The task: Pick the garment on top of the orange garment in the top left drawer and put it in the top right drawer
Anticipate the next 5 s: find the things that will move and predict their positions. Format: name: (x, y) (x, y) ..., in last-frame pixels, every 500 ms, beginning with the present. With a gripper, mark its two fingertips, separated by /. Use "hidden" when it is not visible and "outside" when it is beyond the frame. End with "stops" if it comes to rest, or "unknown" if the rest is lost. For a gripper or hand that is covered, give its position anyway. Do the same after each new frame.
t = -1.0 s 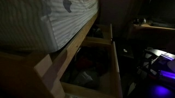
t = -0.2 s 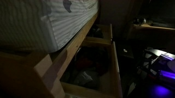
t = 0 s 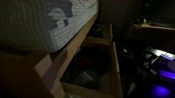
gripper: (144, 9)/(145, 9) (126, 25)/(123, 27) (111, 28)/(106, 31) (112, 37)/(107, 41) (106, 42)/(102, 46) (106, 42)/(101, 46) (106, 46)/(101, 50) (109, 48)/(104, 52) (106, 47)/(101, 50) (104, 49)/(100, 51) (103, 51)/(101, 52)

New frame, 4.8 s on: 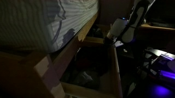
black garment: (95, 55) (96, 55) (101, 50) (110, 35) (122, 23) (132, 11) (124, 13) (116, 15) (109, 18) (105, 24) (103, 28)
gripper: (103, 51)/(101, 52) (103, 52)/(103, 52) (108, 42)/(108, 42) (115, 22)/(114, 22) (129, 1)/(129, 1) outside outside outside (112, 9)/(112, 9) (107, 17)/(107, 17) (107, 15)/(106, 15)

